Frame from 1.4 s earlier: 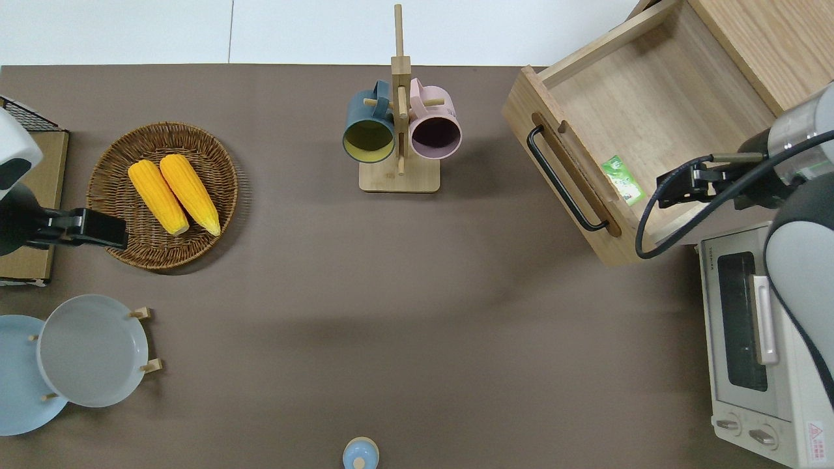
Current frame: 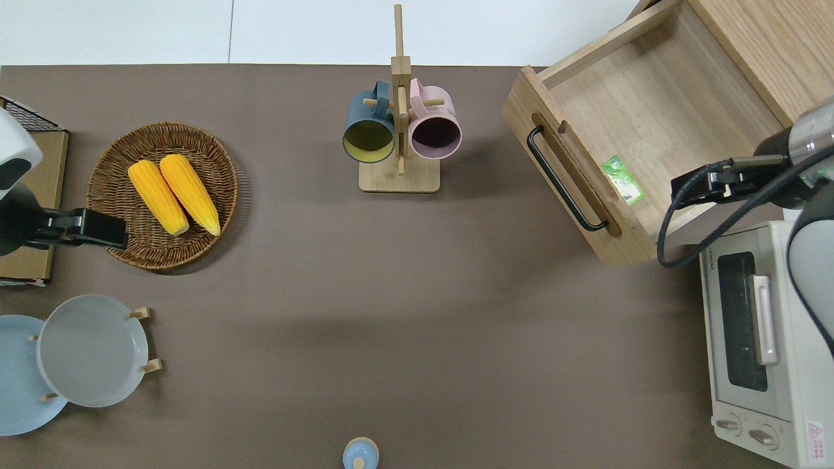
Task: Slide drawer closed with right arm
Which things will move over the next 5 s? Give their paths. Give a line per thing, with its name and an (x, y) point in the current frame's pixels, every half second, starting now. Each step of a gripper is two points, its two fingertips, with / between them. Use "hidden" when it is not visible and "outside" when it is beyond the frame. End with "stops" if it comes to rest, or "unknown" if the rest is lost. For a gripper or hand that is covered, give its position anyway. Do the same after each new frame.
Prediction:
wooden drawer with black handle: (644, 130) (644, 130) (644, 130) (644, 130) (644, 130) (644, 130) (647, 128) (673, 113) (703, 94) (736, 74) (766, 55)
right gripper: (761, 164)/(766, 180) (694, 180)/(699, 196) (553, 229)/(553, 245) (525, 221)/(525, 236) (537, 206)/(539, 220) (554, 191)/(559, 202) (573, 178)/(579, 188) (601, 159)/(607, 169) (632, 139)/(637, 150) (666, 121)/(672, 131) (700, 105)/(705, 115)

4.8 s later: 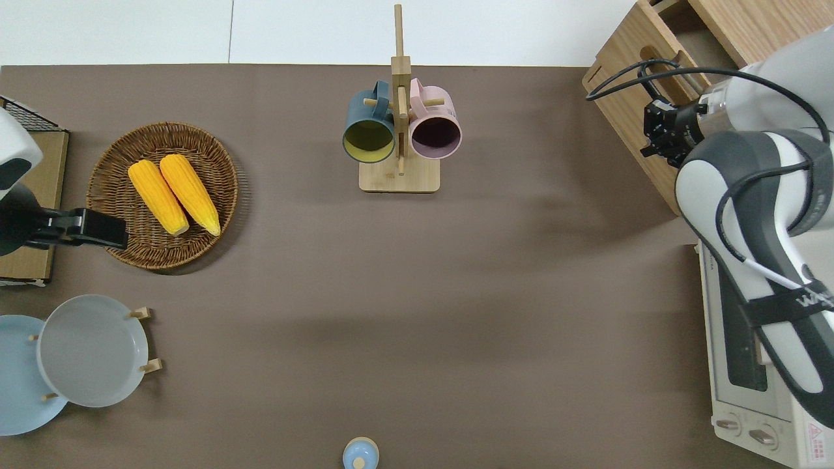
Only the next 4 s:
wooden drawer with black handle: (756, 61) (778, 48) stops
right gripper: (688, 109)/(693, 120) (712, 100)/(718, 110) (714, 98)/(719, 109) (695, 111)/(700, 121) (670, 139)/(675, 151) (673, 158)/(678, 171) (682, 161)/(687, 175) (691, 165)/(696, 179) (696, 167)/(701, 181)

